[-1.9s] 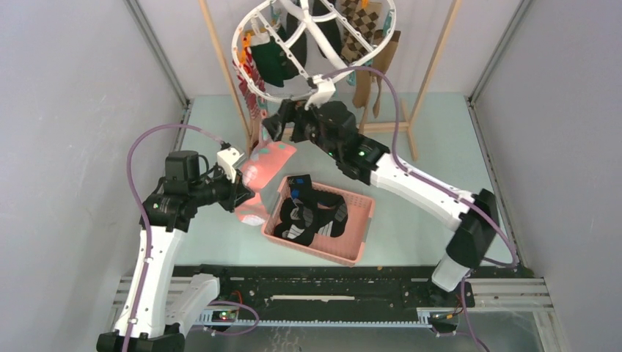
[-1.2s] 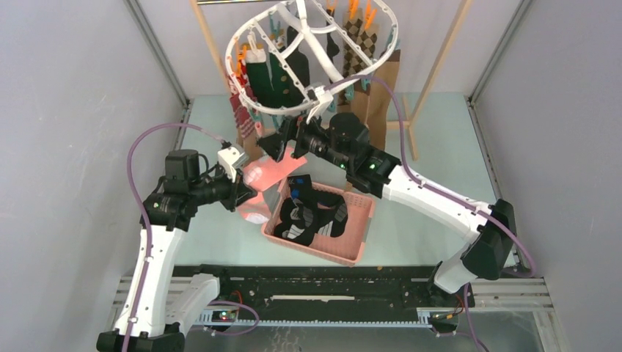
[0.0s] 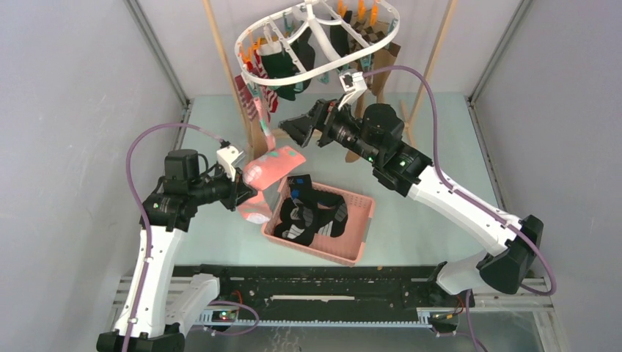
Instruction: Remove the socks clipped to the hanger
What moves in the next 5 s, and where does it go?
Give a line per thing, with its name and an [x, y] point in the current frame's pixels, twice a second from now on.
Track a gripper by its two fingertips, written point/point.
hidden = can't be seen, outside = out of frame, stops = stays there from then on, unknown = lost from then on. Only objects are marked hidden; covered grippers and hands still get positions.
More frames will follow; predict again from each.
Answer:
pink sock with green dots: [263, 181] [258, 190] [256, 192] [264, 193] [292, 198] [311, 214] [347, 203] stops
pink sock with blue lettering: [266, 126] [268, 124] [265, 131] [266, 132] [269, 135] [266, 135] [269, 133] [265, 135] [263, 133] [264, 135] [269, 147]
tan sock with purple stripes: [255, 122] [260, 109] [255, 126] [258, 119] [256, 121] [255, 119] [256, 117] [255, 117] [255, 114] [257, 111] [260, 107]
pink plastic basket: [319, 221] [319, 221] [319, 221] [319, 221] [319, 221] [319, 221] [341, 204] stops
robot's left gripper: [256, 191]/[257, 191] [257, 191]/[257, 191] [257, 187]/[258, 188] [249, 171]/[266, 184] [245, 165]/[264, 178] [224, 162]/[248, 169] [222, 163]/[247, 171] [222, 166]/[246, 174] [216, 166]/[240, 169] stops
robot's right gripper: [280, 124]/[301, 118] [260, 172]/[277, 155] [250, 206]/[261, 188] [252, 201]/[255, 195] [294, 195]/[294, 195] [331, 212]/[331, 212] [363, 195]/[363, 195] [347, 197]/[369, 192] [270, 159]/[299, 149] [258, 131]/[281, 125] [268, 149]/[268, 149]

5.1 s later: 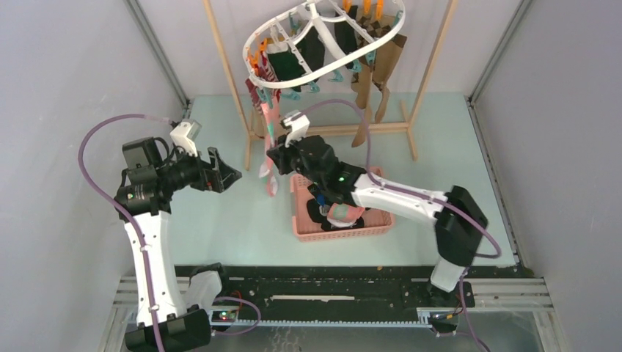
pink sock with blue lettering: [269, 149] [268, 158] [265, 152] [265, 154] [270, 161] stops
tan sock with purple stripes: [260, 107] [260, 113] [260, 117] [258, 117] [259, 124] [260, 127] [260, 123] [259, 122] [258, 122] stops
white oval clip hanger: [324, 39] [315, 41] [306, 43] stops
robot's left gripper: [217, 168]/[240, 173] [241, 170]/[258, 181] [252, 170]/[264, 182] [262, 177]/[265, 184] [257, 177]/[264, 193] [255, 159]/[263, 179] [262, 159]/[267, 180] [272, 169]/[273, 178] [272, 172]/[272, 172] stops
robot's right gripper: [269, 152]/[269, 152] [264, 169]/[264, 169] [261, 174]/[261, 174] [261, 175]/[261, 175] [265, 175]/[265, 175] [270, 176]/[270, 176] [271, 175]/[271, 175] [271, 175]/[271, 175] [275, 162]/[283, 159] [255, 116]/[276, 111] [254, 110]/[275, 107]

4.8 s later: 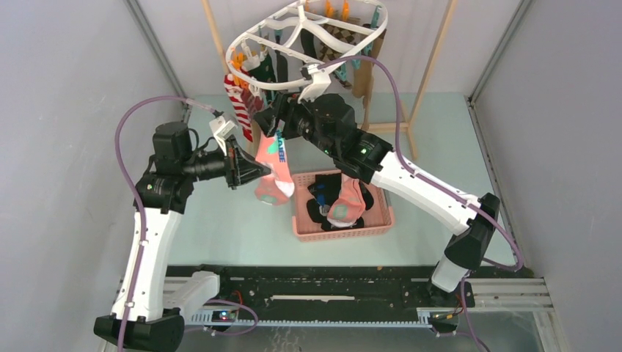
pink sock with blue lettering: [274, 163] [273, 163] [272, 162] [271, 164] [270, 190] [269, 194] [268, 191] [267, 188] [265, 193] [264, 197] [265, 202]
tan sock with purple stripes: [254, 122] [253, 122] [252, 122] [249, 122] [258, 130] [275, 138] [271, 144] [271, 135] [266, 131] [262, 126] [258, 122]
white oval clip hanger: [307, 42] [308, 42] [308, 42] [304, 41] [300, 41] [302, 44] [299, 55] [302, 46] [304, 45] stops
robot's left gripper: [270, 169]/[270, 169] [269, 169]/[269, 169] [269, 169]/[269, 169] [268, 170]/[269, 171] [267, 184]/[267, 184] stops
robot's right gripper: [254, 116]/[276, 113] [259, 103]/[274, 102] [251, 99]/[269, 97] [262, 95]/[262, 95] [264, 97]/[264, 97] [267, 126]/[290, 119] [272, 168]/[290, 152] [276, 137]/[294, 121] [279, 145]/[296, 128] [264, 213]/[272, 182] [259, 202]/[264, 185]

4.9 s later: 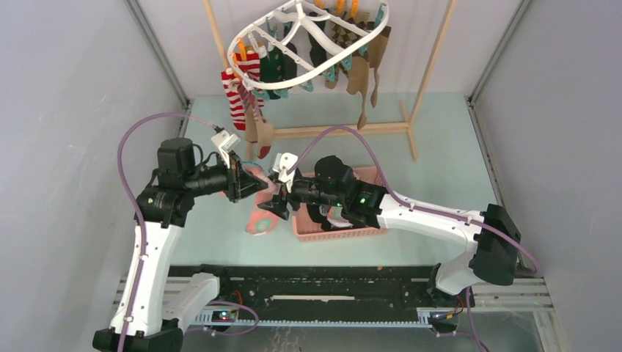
pink sock with blue lettering: [262, 201] [285, 208] [313, 209] [336, 201] [340, 199] stops
tan sock with purple stripes: [259, 122] [251, 123] [252, 123] [260, 126] [259, 132] [264, 134] [264, 134] [263, 132] [260, 130] [259, 128] [260, 125]
robot's left gripper: [267, 183]/[267, 184] [260, 177]/[275, 192] [243, 165]/[262, 177] [240, 163]/[260, 174] [240, 162]/[259, 173] [237, 160]/[257, 170] [233, 159]/[253, 167] [229, 159]/[249, 165] [220, 160]/[240, 163] [212, 167]/[233, 167] [212, 171]/[233, 171]
robot's right gripper: [258, 206]/[265, 182] [268, 204]/[268, 204] [321, 193]/[321, 193] [359, 195]/[359, 195] [357, 193]/[369, 197] [354, 166]/[357, 167] [348, 177]/[348, 177] [348, 187]/[351, 188] [303, 166]/[323, 162] [245, 136]/[271, 126] [263, 125]/[263, 125]

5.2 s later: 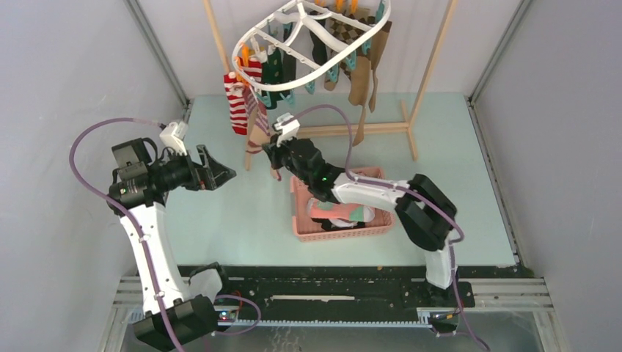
tan sock with purple stripes: [262, 137] [268, 149] [274, 159] [277, 160] [274, 153] [277, 156] [275, 154] [275, 156] stops
robot's left gripper: [213, 170]/[234, 172] [236, 166]/[251, 172] [252, 164]/[262, 173] [262, 169]/[263, 171] [266, 168]/[266, 168] stops
robot's right gripper: [265, 144]/[265, 144] [264, 160]/[264, 160] [266, 175]/[266, 175] [272, 177]/[272, 176] [278, 160]/[294, 151] [270, 120]/[290, 116] [265, 97]/[279, 97] [261, 97]/[277, 97] [260, 110]/[277, 108] [269, 91]/[281, 91] [267, 95]/[278, 96]

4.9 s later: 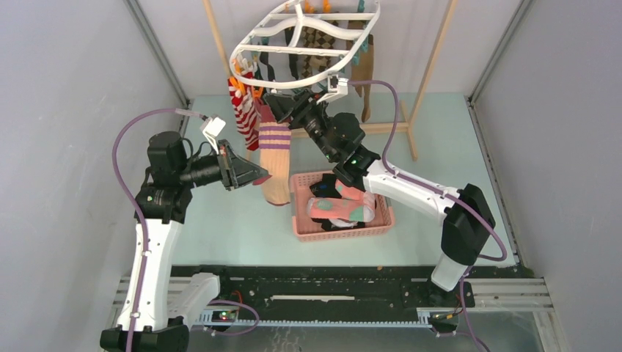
tan sock with purple stripes: [275, 157] [274, 178] [272, 190] [271, 194] [271, 199] [273, 205] [283, 206] [316, 202] [345, 204] stops
robot's left gripper: [268, 172]/[268, 172] [267, 176]/[267, 176] [265, 184]/[265, 184] [264, 185]/[264, 185] [264, 187]/[264, 187] [266, 192]/[266, 192] [258, 183]/[271, 196] [238, 167]/[259, 174] [232, 165]/[254, 169] [226, 163]/[248, 166] [220, 164]/[241, 164]
robot's right gripper: [266, 95]/[279, 95] [267, 91]/[270, 91] [262, 109]/[279, 108] [271, 168]/[285, 153] [265, 211]/[273, 182] [266, 211]/[273, 183] [268, 203]/[268, 203] [334, 189]/[334, 189] [356, 189]/[377, 192] [359, 191]/[359, 191] [332, 197]/[351, 194]

